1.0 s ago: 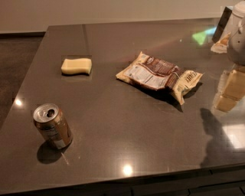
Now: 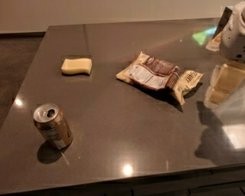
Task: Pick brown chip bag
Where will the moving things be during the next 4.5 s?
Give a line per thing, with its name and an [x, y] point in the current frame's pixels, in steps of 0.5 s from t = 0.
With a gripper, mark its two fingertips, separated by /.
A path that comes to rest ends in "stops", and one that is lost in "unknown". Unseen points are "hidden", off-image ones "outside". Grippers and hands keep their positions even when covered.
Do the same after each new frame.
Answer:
brown chip bag: [159, 77] [159, 77] [159, 77] [159, 77] [159, 77] [159, 76] [158, 73] [159, 72] [161, 71] [164, 64]
robot gripper: [208, 106]/[207, 47] [194, 101]/[197, 53] [182, 98]/[189, 58] [173, 98]/[182, 62] [168, 98]/[178, 65] [168, 94]/[175, 70] [169, 86]/[172, 75] [172, 76]/[174, 69] [175, 68]/[176, 62] [178, 57]/[178, 51]

